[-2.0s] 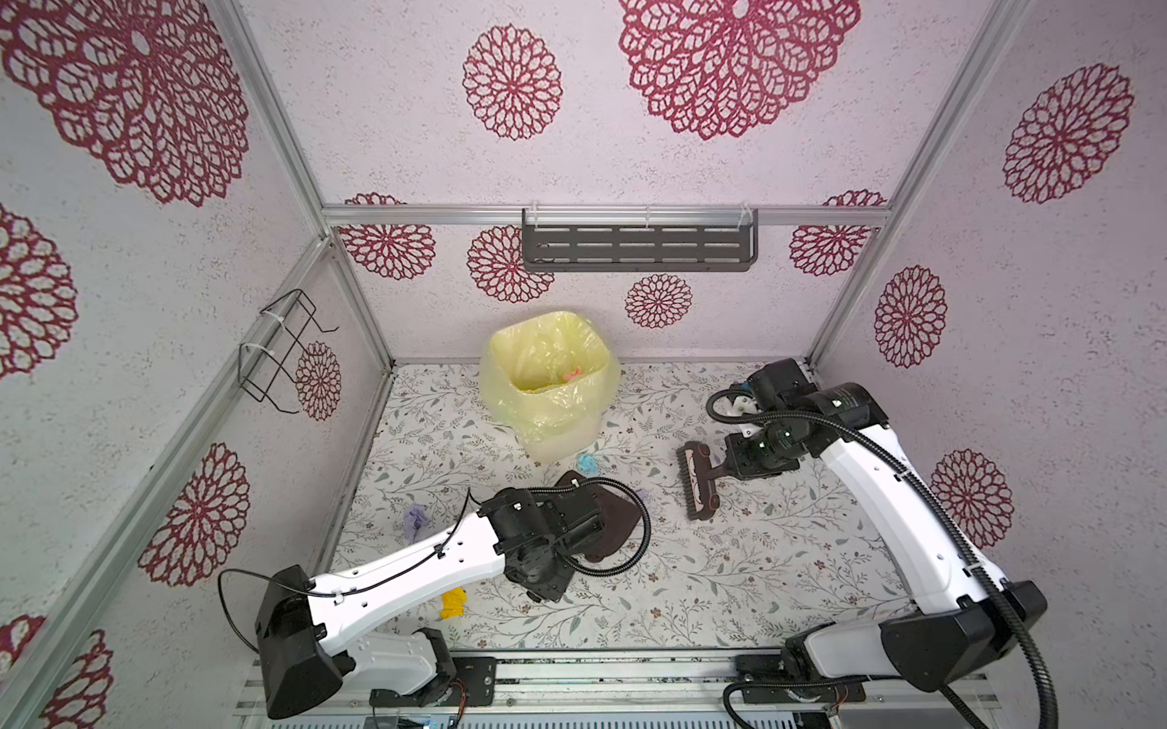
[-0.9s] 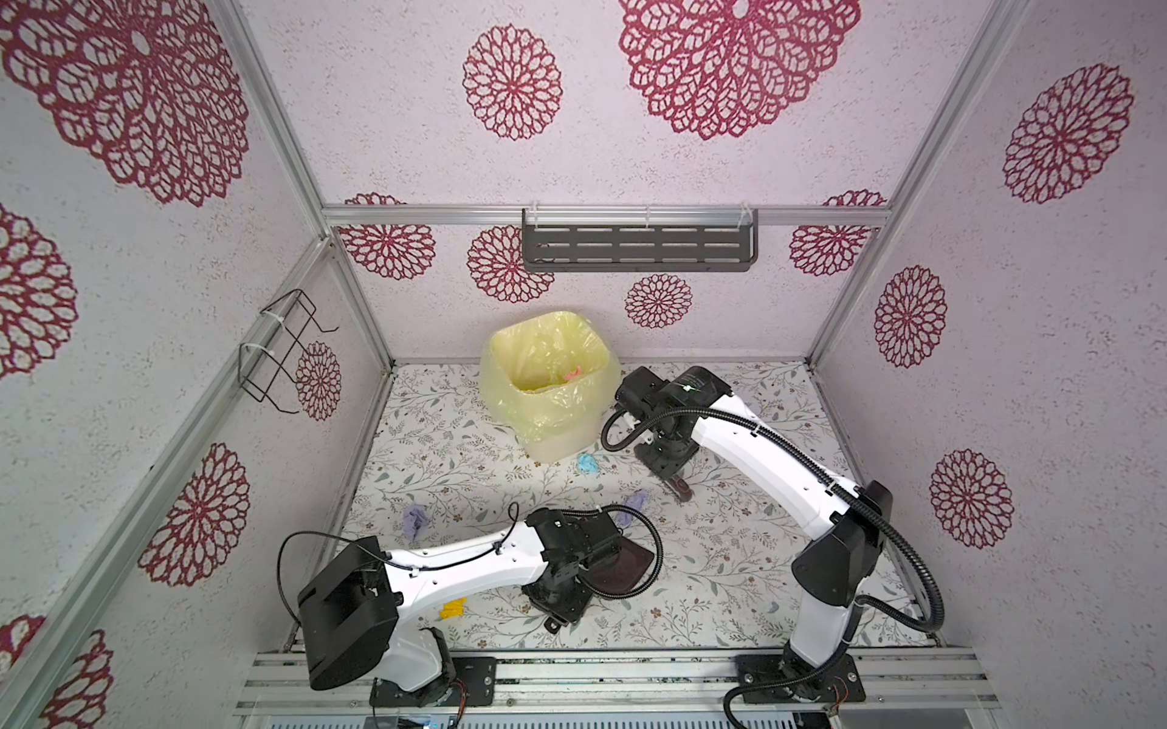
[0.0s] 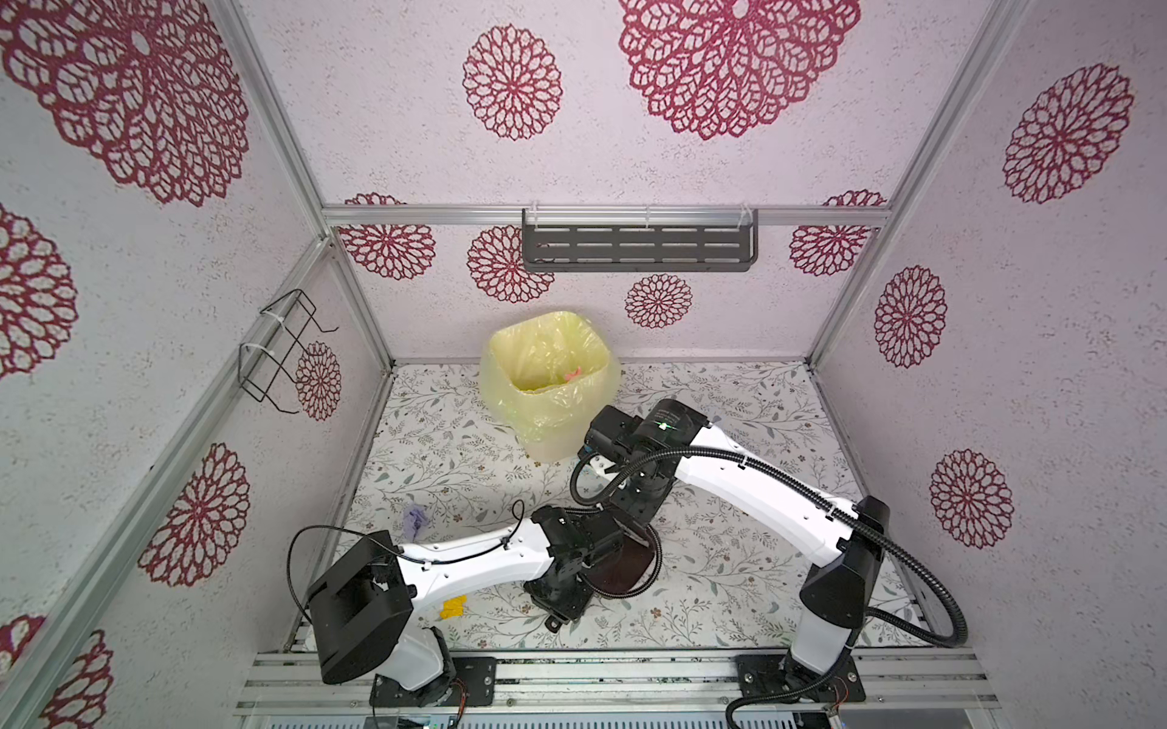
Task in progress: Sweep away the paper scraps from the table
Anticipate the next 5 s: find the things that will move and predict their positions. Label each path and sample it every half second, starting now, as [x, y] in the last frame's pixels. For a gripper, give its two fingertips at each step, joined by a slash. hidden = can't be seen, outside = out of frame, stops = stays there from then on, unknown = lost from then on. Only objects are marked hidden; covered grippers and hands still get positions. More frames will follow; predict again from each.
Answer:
brown dustpan: [615, 567] [615, 563] [617, 533] [604, 472] [534, 404] [479, 365] [496, 348] [512, 346] [526, 331] [532, 311] [526, 301]
brown hand brush: [631, 518] [641, 511] [680, 490] [700, 482] [701, 478] [703, 480] [705, 483] stops
purple paper scrap: hidden hidden hidden [599, 462] [531, 397] [476, 357] [496, 347] [515, 354] [534, 361] hidden hidden
robot's left gripper: [556, 611]/[569, 619] [555, 611]/[567, 619] [566, 585]/[579, 593] [564, 541]/[578, 549] [488, 479]/[505, 484] [442, 441]/[459, 443] [451, 399]/[467, 404] [453, 386]/[466, 395] [459, 362]/[468, 375] [488, 342]/[489, 356] [468, 325]/[472, 339]
robot's right gripper: [635, 509]/[641, 502] [652, 503]/[659, 497] [711, 483]/[719, 480] [732, 482]/[741, 482] [735, 479]/[743, 479] [739, 481]/[747, 481] [743, 484]/[751, 484] [741, 488]/[749, 488] stops

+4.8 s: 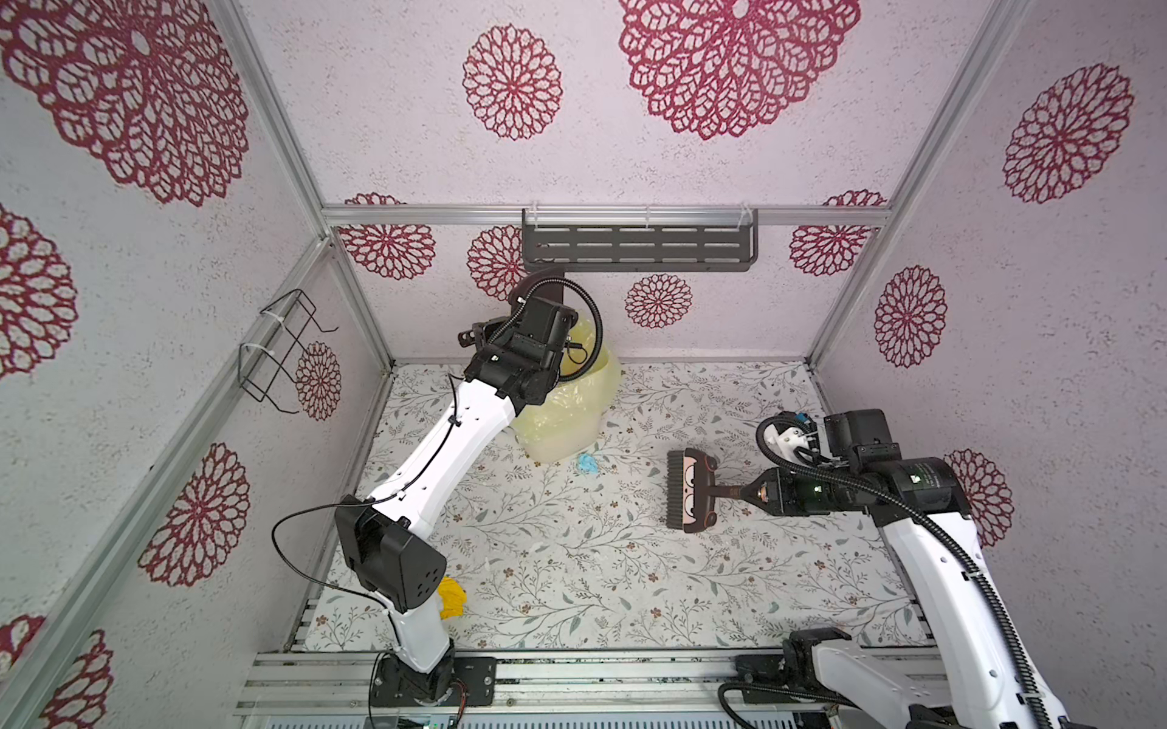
brown dustpan: [534, 306] [510, 295] [504, 343] [490, 427] [482, 460] [483, 467] [487, 479] [482, 482] [492, 502] [535, 542] [557, 564]
brown hand brush: [704, 490] [700, 492] [673, 495] [642, 478] [616, 464] [611, 474] [606, 501] [590, 505] [606, 528] [655, 516] [657, 509]
robot's left gripper: [475, 327]/[477, 341] [450, 348]/[459, 360] [453, 430]/[469, 438] [454, 515]/[472, 519] [457, 545]/[474, 547] [462, 550]/[478, 552] [465, 562]/[482, 563] [464, 564]/[481, 564] [470, 576]/[486, 576] [501, 606]/[517, 611] [519, 649]/[534, 655]
robot's right gripper: [744, 493]/[751, 494] [740, 496]/[747, 496] [702, 496]/[710, 492] [659, 478]/[663, 469] [636, 465]/[638, 456] [629, 472]/[629, 464] [630, 500]/[629, 490] [608, 500]/[606, 491] [634, 540]/[631, 530] [665, 522]/[666, 511] [650, 497]/[655, 488]

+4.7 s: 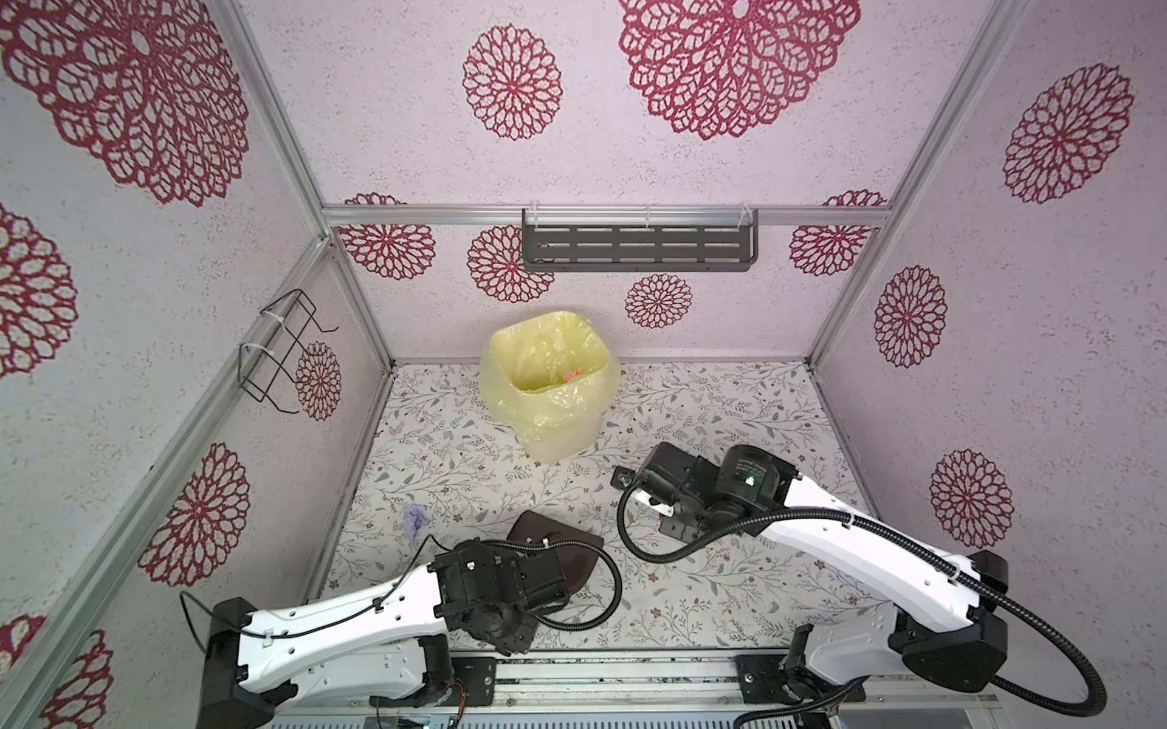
brown dustpan: [549, 556] [561, 568] [574, 581] [583, 590] [585, 590] [583, 587] [585, 571] [598, 533] [559, 469] [490, 406] [471, 383]
brown hand brush: [671, 512] [651, 508] [630, 504] [616, 505] [604, 530] [607, 542] [638, 509] [675, 483] [689, 477] stops
blue paper scrap: hidden hidden hidden [591, 549] hidden hidden [587, 549] [598, 519] [555, 462] [482, 413] [464, 409]
robot's left gripper: [506, 629]/[522, 635] [526, 650]/[541, 656] [536, 655]/[550, 661] [540, 661]/[555, 666] [541, 661]/[556, 667] [540, 660]/[554, 666] [541, 640]/[555, 646] [558, 608]/[572, 615] [536, 559]/[552, 565] [457, 499]/[475, 500] [443, 461]/[461, 462]
robot's right gripper: [674, 509]/[678, 499] [637, 498]/[642, 490] [624, 501]/[628, 492] [625, 495]/[629, 486] [608, 528]/[611, 519] [612, 549]/[615, 539] [665, 498]/[671, 491] [706, 483]/[714, 479] [722, 482]/[730, 481] [726, 483]/[734, 482] [735, 479]/[743, 479]

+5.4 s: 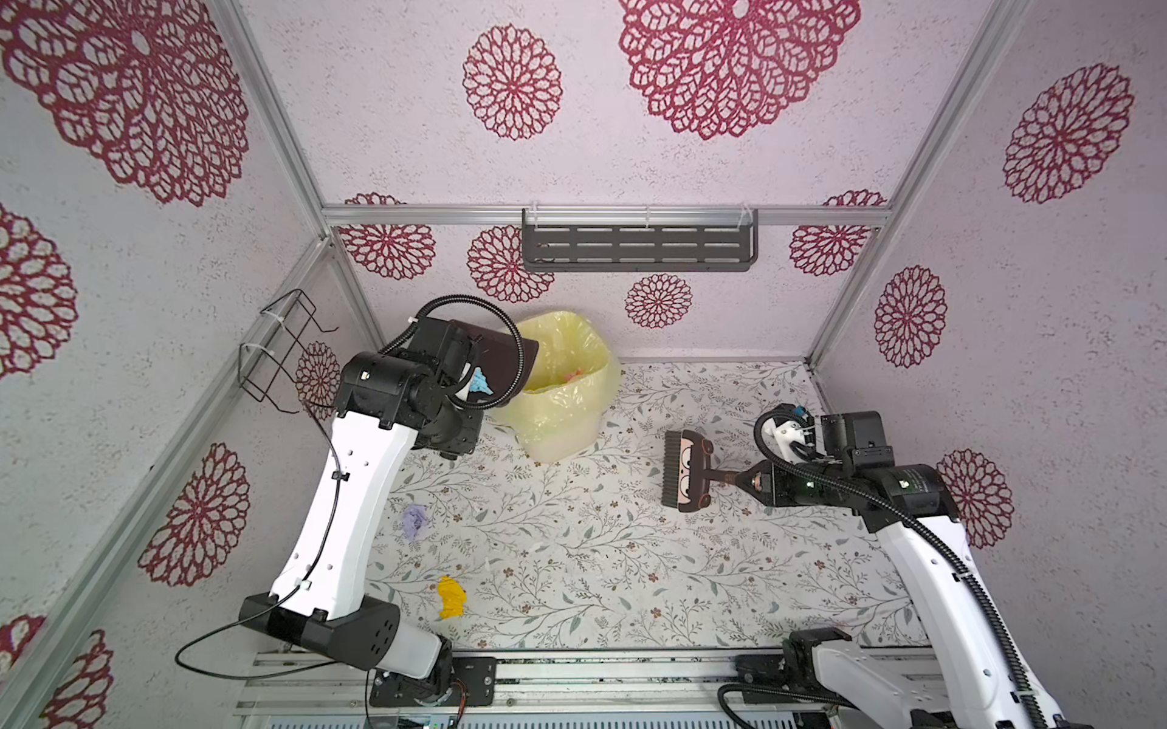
brown dustpan: [487, 364] [501, 352] [518, 346] [528, 328] [530, 308] [518, 304] [499, 326] [494, 373] [497, 386] [505, 385] [511, 388]
brown hand brush: [698, 472] [702, 476] [697, 485] [697, 488] [694, 489] [665, 506] [587, 540] [495, 567] [460, 564] [471, 583] [503, 571]
blue paper scrap: [476, 381] [492, 366] [516, 364] [545, 362] [561, 367] [561, 381] [562, 381] [562, 381] [562, 381] hidden hidden
robot's left gripper: [448, 436]/[464, 439] [456, 407]/[471, 413] [461, 389]/[473, 399] [469, 360]/[476, 373] [474, 338]/[477, 352] [459, 335]/[468, 348] [454, 426]/[470, 433] [456, 459]/[473, 464] [461, 471]/[478, 475] [470, 468]/[486, 472] [471, 472]/[488, 477]
robot's right gripper: [739, 480]/[746, 480] [741, 483]/[748, 483] [736, 490]/[743, 490] [735, 492]/[742, 493] [736, 494]/[743, 495] [716, 506]/[722, 507] [631, 544]/[636, 542] [547, 550]/[551, 549] [507, 542]/[511, 541] [511, 553]/[516, 553] [542, 545]/[548, 545]

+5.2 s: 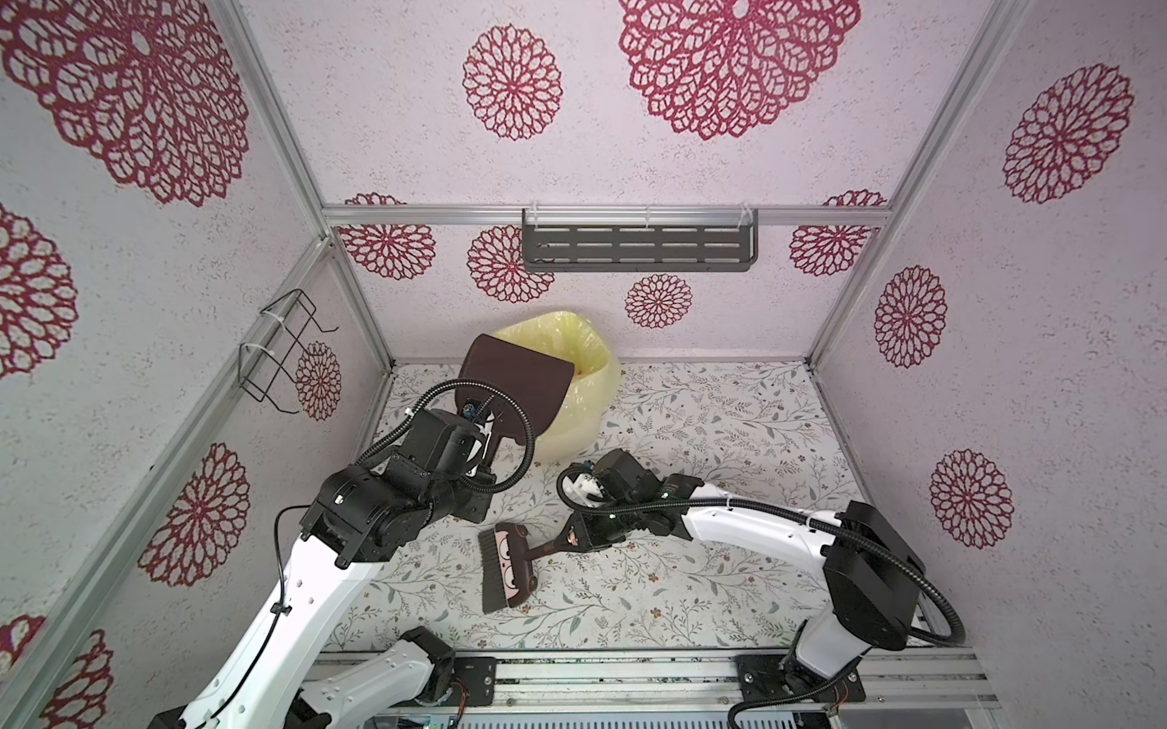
brown hand brush: [520, 561] [554, 539] [481, 530] [431, 520] [435, 523] [476, 528] [501, 537] [456, 576] [500, 558] [544, 541] [580, 530]
yellow paper scrap: hidden hidden [543, 545] [543, 545] [543, 545] [543, 545] [543, 545] [547, 545] [565, 546] [583, 548] [598, 549]
robot's right gripper: [558, 540]/[564, 539] [589, 526]/[596, 526] [528, 523]/[534, 523] [471, 504]/[475, 506] [472, 512]/[478, 515] [540, 518]/[546, 520] [540, 513]/[547, 514] [490, 553]/[497, 553] [569, 511]/[575, 511] [629, 509]/[636, 510] [616, 514]/[622, 515]

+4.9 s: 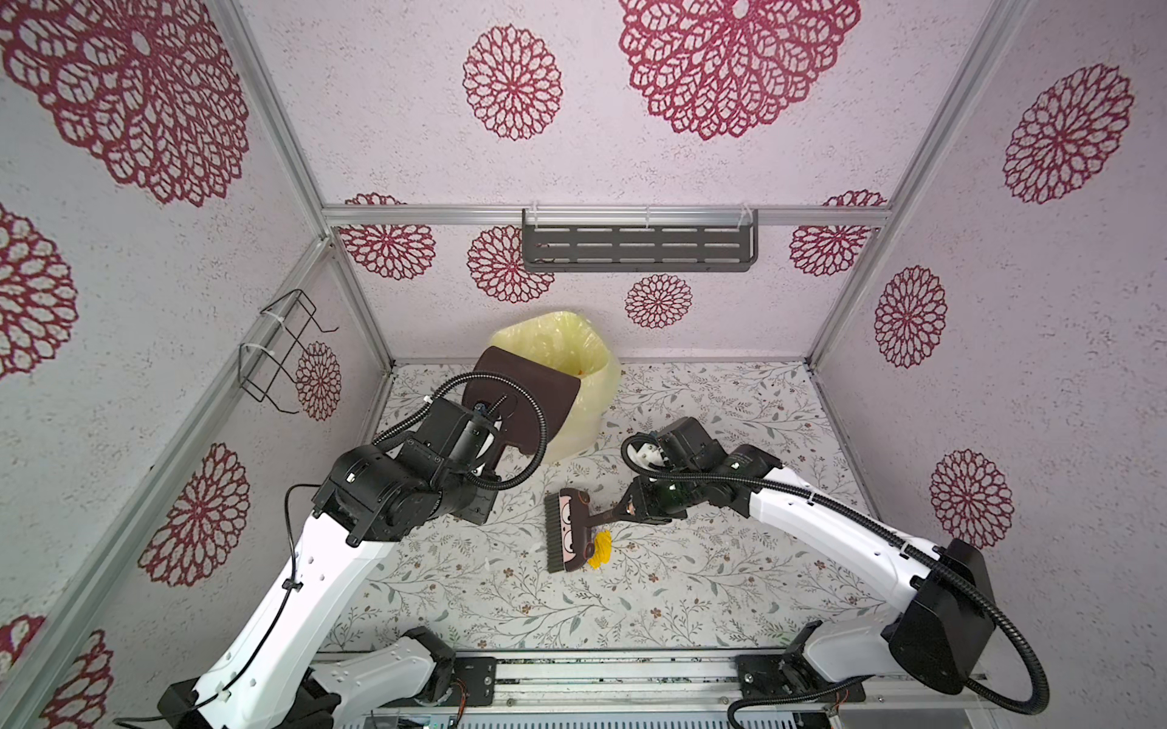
brown dustpan: [518, 401] [540, 447] [563, 501] [590, 547] [609, 565] [625, 580] stops
brown hand brush: [580, 527] [615, 513] [659, 491] [704, 481] [707, 493] [700, 507] [690, 508] [673, 520] [659, 510] [651, 503] [642, 516]
yellow paper scrap: [598, 549] [622, 545] [651, 540] [669, 538] [669, 538] [669, 538] [668, 538] [653, 549] [638, 558] [646, 546] [653, 536]
robot's left gripper: [473, 482]/[489, 488] [491, 506]/[506, 513] [506, 567]/[520, 574] [533, 613]/[547, 621] [549, 623]/[562, 632] [564, 618]/[575, 629] stops
robot's right gripper: [616, 510]/[623, 511] [649, 513]/[656, 514] [700, 495]/[708, 495] [730, 467]/[739, 467] [723, 482]/[732, 479] [710, 491]/[718, 487] [697, 488]/[706, 484] [681, 501]/[688, 496] [670, 503]/[678, 498] [654, 494]/[661, 488] [646, 521]/[652, 513]

